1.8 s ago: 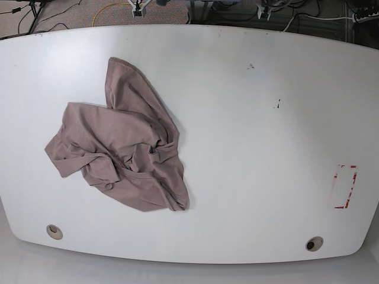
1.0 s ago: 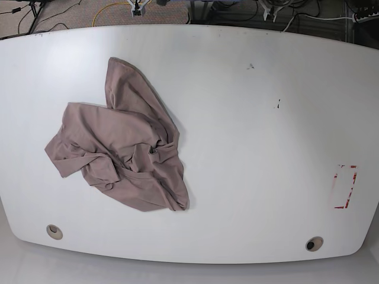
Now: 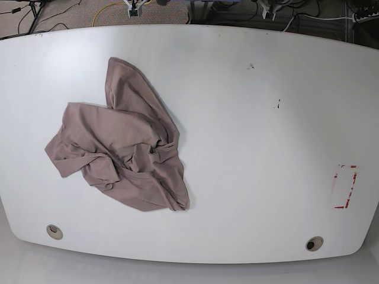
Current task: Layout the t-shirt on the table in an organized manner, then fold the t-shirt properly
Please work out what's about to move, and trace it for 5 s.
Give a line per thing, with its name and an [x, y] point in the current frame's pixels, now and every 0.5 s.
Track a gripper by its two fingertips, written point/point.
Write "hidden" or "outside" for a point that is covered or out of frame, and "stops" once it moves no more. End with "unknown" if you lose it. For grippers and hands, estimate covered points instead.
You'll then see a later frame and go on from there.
robot's left gripper: [269, 3]/[255, 0] outside outside [319, 6]/[302, 1] [323, 29]/[304, 24] [321, 63]/[300, 58] [327, 89]/[296, 85] [326, 103]/[294, 100] stops
robot's right gripper: outside outside outside outside outside [123, 31]/[121, 31] [110, 75]/[108, 76] [116, 122]/[97, 123] [119, 154]/[99, 156] [114, 162]/[96, 163] [114, 163]/[95, 164]

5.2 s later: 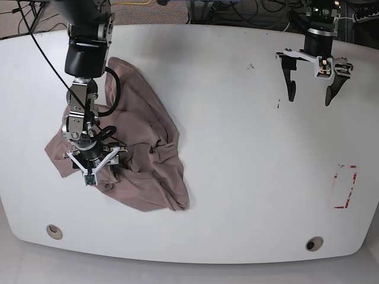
mauve t-shirt: [125, 143] [125, 143] [126, 143] [127, 143] [128, 143] [127, 143] [127, 142] [126, 142] [148, 153] [172, 177] [200, 218]
robot's left gripper: [326, 104]/[294, 100] [325, 104]/[293, 100] [276, 103]/[246, 92] [221, 130]/[193, 114] [201, 136]/[175, 123] [179, 130]/[156, 115] [164, 130]/[148, 119] [159, 126]/[158, 126] [213, 144]/[211, 143] [263, 177]/[261, 176] [311, 217]/[310, 217]
robot's right gripper: [112, 170]/[94, 171] [102, 174]/[95, 174] [89, 182]/[87, 182] [83, 192]/[81, 192] [80, 196]/[78, 196] [79, 196]/[76, 196] [73, 197]/[71, 197] [72, 198]/[69, 198] [72, 202]/[69, 202] [70, 223]/[68, 223] [57, 265]/[55, 265]

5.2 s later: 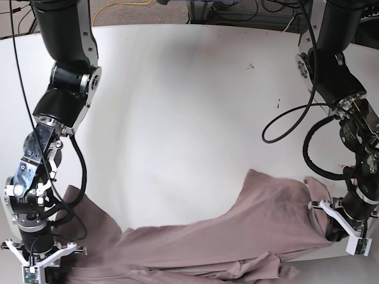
mauve t-shirt: [213, 240] [219, 251] [208, 208] [198, 165] [206, 142] [218, 131] [223, 120] [223, 122] [223, 128] stops
robot's left gripper: [329, 237]/[328, 237] [351, 263]/[349, 263] [339, 237]/[338, 237] [317, 169]/[315, 169] [311, 126]/[310, 125] [315, 101]/[314, 101] [323, 91]/[311, 82] [336, 125]/[319, 113] [330, 168]/[312, 159] [326, 164]/[308, 153] [316, 167]/[299, 160]
robot's right gripper: [52, 281]/[50, 281] outside [52, 262]/[49, 262] [59, 189]/[57, 189] [69, 148]/[67, 147] [79, 130]/[78, 130] [76, 128]/[74, 128] [77, 129]/[75, 129] [77, 130]/[75, 130] stops

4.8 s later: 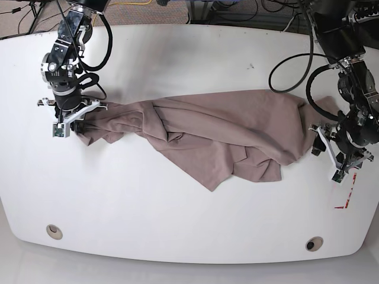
mauve t-shirt: [224, 130] [224, 130] [224, 130] [224, 130] [224, 130] [224, 130] [221, 138] [222, 159] [240, 195] [252, 235] [231, 241]
robot's left gripper: [331, 161]/[313, 152] [304, 191]/[287, 187] [284, 187]/[269, 186] [285, 177]/[270, 176] [268, 180]/[253, 179] [259, 178]/[258, 177] [279, 185]/[278, 185] [307, 206]/[306, 206] [351, 241]/[350, 241] outside outside
robot's right gripper: [79, 131]/[77, 131] [80, 131]/[78, 131] [80, 132]/[78, 132] [82, 134]/[80, 134] [82, 133]/[80, 133] [82, 133]/[80, 133] [80, 141]/[78, 140] [76, 161]/[74, 161] [70, 203]/[68, 203] [50, 263]/[48, 263] [46, 268]/[43, 268]

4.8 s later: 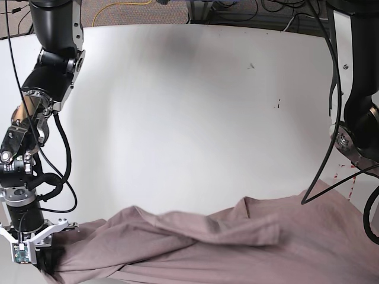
mauve t-shirt: [237, 247] [219, 228] [215, 207] [210, 186] [205, 166] [213, 137] [218, 122] [219, 111] [220, 107] stops
robot's left gripper: outside outside outside outside [371, 204]/[370, 204] [346, 129]/[345, 128] [357, 86]/[356, 86] [357, 67]/[357, 67] [356, 63]/[355, 63] [356, 63]/[355, 62] [357, 68]/[356, 68]
robot's right gripper: [44, 272]/[41, 272] [49, 259]/[47, 259] [43, 267]/[41, 267] [54, 240]/[51, 240] [67, 180]/[65, 180] [84, 135]/[82, 135] [100, 106]/[98, 106] [102, 90]/[100, 90] [111, 83]/[98, 83] [112, 83]/[99, 82] [124, 76]/[100, 73]

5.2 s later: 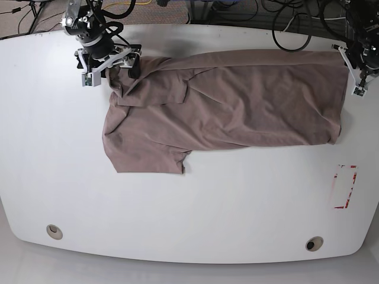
robot's left gripper: [360, 70]/[352, 66] [360, 70]/[352, 66] [363, 73]/[350, 67] [367, 84]/[352, 78] outside/[369, 104] outside/[369, 137] [347, 156]/[333, 155] [340, 146]/[322, 146] [344, 135]/[325, 135] [331, 134]/[330, 134] [338, 143]/[337, 143]
robot's right gripper: [135, 78]/[108, 76] [110, 90]/[87, 86] [104, 121]/[74, 118] [107, 134]/[81, 127] [120, 138]/[95, 131] [128, 137]/[113, 133] [127, 133]/[124, 132] [127, 133]/[125, 132] [127, 133]/[125, 132] [127, 133]/[125, 132] [121, 144]/[118, 144]

